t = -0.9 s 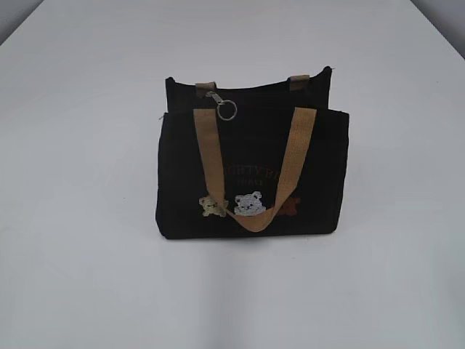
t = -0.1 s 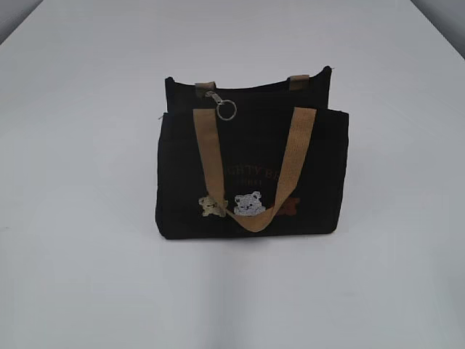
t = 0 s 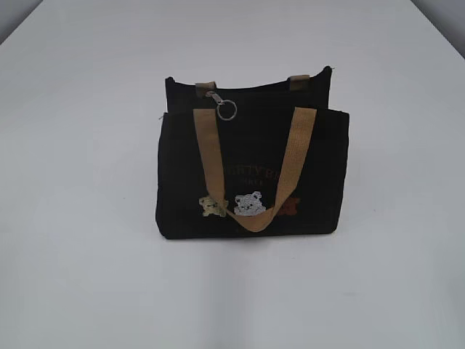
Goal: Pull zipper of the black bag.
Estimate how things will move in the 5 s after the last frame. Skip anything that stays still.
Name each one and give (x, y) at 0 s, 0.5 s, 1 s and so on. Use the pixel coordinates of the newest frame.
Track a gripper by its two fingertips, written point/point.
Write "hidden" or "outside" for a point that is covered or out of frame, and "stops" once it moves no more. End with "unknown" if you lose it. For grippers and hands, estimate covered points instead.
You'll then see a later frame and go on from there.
metal zipper pull with ring: (223, 106) (223, 106) (223, 106) (224, 106) (224, 106) (224, 106) (237, 106) (268, 103) (300, 101) (313, 100) (313, 100)
robot's left gripper: outside (39, 92)/(59, 112) (141, 130)/(154, 151) (192, 154)/(194, 158) (193, 155)/(195, 158) (193, 155)/(195, 158) (193, 155)/(195, 158) (193, 154)/(195, 157) (174, 156)/(190, 168) (96, 183)/(115, 186) outside
robot's right gripper: outside outside outside outside (313, 93)/(323, 81) (222, 103)/(230, 88) (225, 108)/(227, 105) (317, 83)/(317, 83) (310, 101)/(332, 92) (452, 172)/outside outside

